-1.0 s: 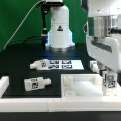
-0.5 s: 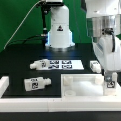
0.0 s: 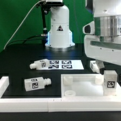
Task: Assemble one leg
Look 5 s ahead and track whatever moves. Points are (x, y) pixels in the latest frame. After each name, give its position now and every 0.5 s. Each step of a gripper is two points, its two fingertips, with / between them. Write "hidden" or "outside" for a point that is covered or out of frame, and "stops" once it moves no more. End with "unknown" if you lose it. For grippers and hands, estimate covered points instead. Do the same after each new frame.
white table leg with tags: (110, 83) (111, 83) (111, 83) (111, 83) (110, 83) (110, 83) (110, 83) (110, 83) (109, 83) (103, 82) (95, 82)
white square tabletop: (90, 88) (90, 88) (90, 88) (90, 88) (90, 88) (90, 88) (90, 88) (90, 88) (90, 88) (84, 87) (78, 84)
gripper: (104, 74)/outside (100, 76)/outside (102, 79)/outside (107, 78)/(117, 80) (110, 77)/(116, 80) (109, 77)/(116, 81) (103, 77)/outside (100, 79)/outside (105, 79)/(117, 79) (102, 78)/(112, 80) (92, 76)/(100, 79)

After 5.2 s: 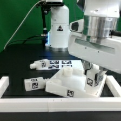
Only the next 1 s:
white square tabletop: (77, 83) (78, 86) (78, 86)
gripper: (89, 76)/(97, 79) (86, 75)/(98, 80) (86, 59)/(105, 63)

